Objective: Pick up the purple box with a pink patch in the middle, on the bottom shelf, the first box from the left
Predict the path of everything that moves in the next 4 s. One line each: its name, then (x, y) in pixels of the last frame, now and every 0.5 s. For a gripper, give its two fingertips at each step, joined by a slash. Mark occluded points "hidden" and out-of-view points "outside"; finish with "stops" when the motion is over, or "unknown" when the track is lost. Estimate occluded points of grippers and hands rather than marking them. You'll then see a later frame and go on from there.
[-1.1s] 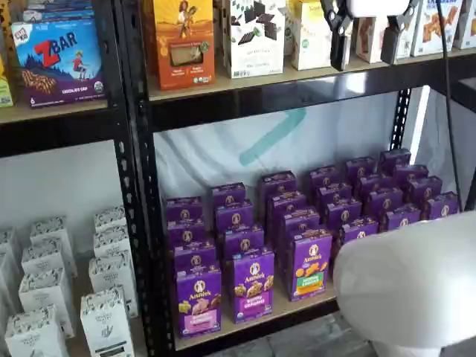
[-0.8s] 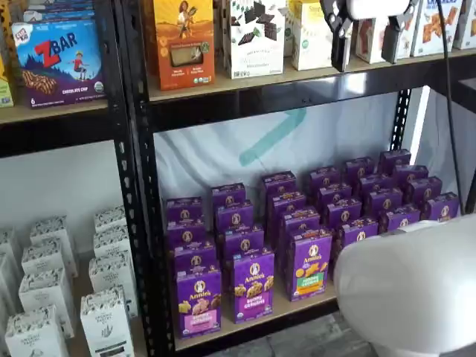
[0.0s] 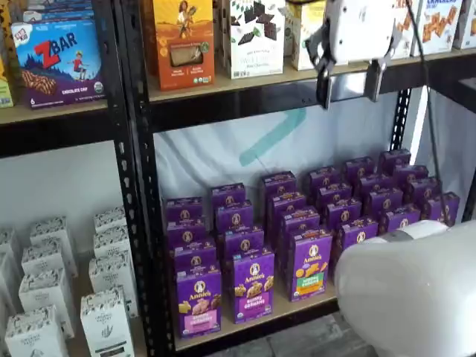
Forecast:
white gripper with black fingers: (325, 109)/(373, 101) (304, 151)/(350, 144) (291, 181)/(334, 174) (279, 209)/(320, 202) (267, 236)/(305, 229) (255, 263)/(292, 257) (245, 290)/(281, 283) (241, 307)/(276, 300) (235, 307)/(269, 300)

